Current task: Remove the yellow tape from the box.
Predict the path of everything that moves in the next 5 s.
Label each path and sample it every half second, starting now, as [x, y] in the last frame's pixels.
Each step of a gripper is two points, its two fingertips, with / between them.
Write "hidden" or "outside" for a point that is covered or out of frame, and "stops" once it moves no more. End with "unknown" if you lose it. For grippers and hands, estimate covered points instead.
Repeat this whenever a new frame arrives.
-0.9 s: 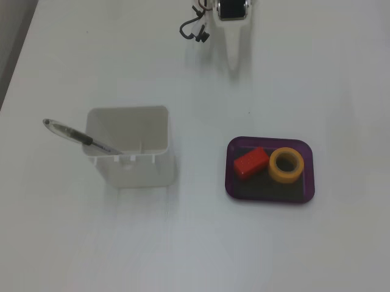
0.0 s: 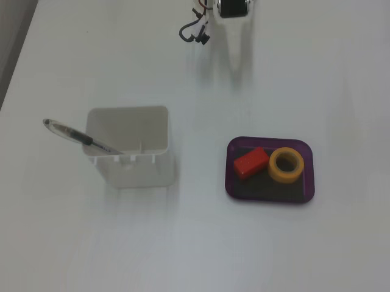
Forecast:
yellow tape roll: [286, 165] [286, 165] [286, 165] [286, 165] [286, 165] [286, 165] [285, 162] [284, 159] [291, 152] [289, 92] [248, 95]
gripper: [234, 63]/[234, 63] [253, 62]/[253, 62] [293, 118]/[297, 127] [296, 146]/[301, 157] [296, 149]/[301, 160] [284, 152]/[288, 163] [281, 147]/[285, 158] [281, 147]/[282, 149] [285, 151]/[286, 152] [290, 95]/[290, 95] [242, 93]/[242, 93]

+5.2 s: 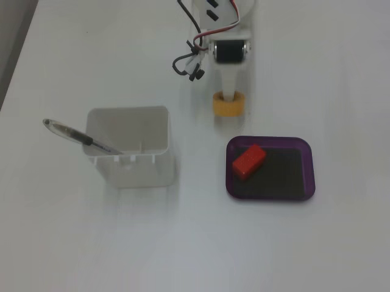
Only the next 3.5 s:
yellow tape roll: [229, 104] [230, 109] [231, 114] stops
gripper: [231, 100]/[231, 100] [230, 105]/[230, 105] [232, 86]/[233, 92] [231, 59]/[232, 61] [228, 67]/[228, 68] stops

